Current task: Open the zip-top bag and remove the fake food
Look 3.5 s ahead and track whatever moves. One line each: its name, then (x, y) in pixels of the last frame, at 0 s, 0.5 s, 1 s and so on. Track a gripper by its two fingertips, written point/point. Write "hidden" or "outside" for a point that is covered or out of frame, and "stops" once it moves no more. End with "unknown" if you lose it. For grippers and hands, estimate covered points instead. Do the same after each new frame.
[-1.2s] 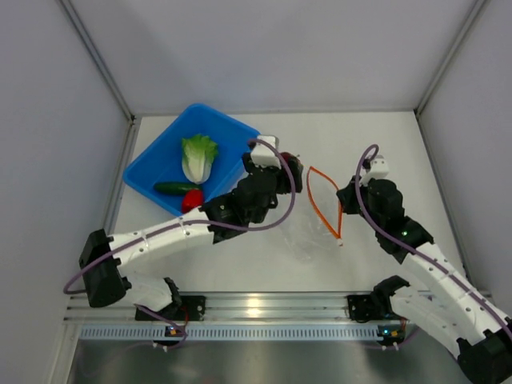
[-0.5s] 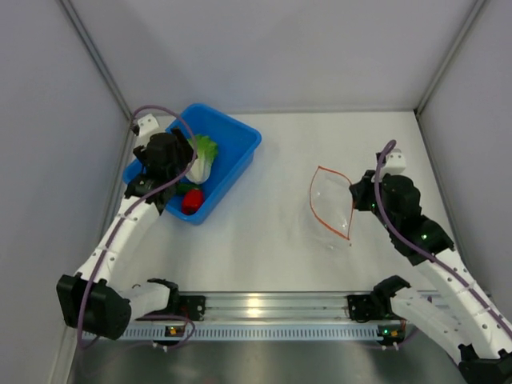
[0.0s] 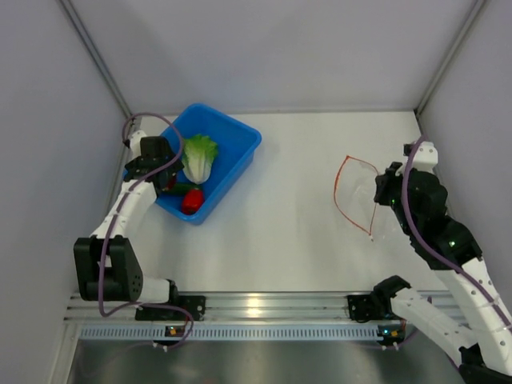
dark red fake apple: (166, 182) (170, 193) (158, 180) stops
clear zip-top bag with orange seal: (365, 201) (370, 197) (371, 194) (359, 194) (355, 190) stops
green fake cucumber: (176, 188) (182, 179) stops
robot's left gripper: (151, 181)/(173, 166) (154, 176)/(177, 160) (151, 182)/(178, 173) (137, 197)/(166, 185) (133, 202)/(162, 188) (134, 202)/(164, 191) (140, 211)/(170, 203) (142, 210)/(173, 203)
robot's right gripper: (377, 176)/(378, 176) (388, 174)/(388, 174) (379, 161)/(379, 161) (344, 164)/(350, 164) (345, 143)/(379, 147) (381, 179)/(419, 182) (382, 199)/(418, 199) (381, 199)/(418, 200)

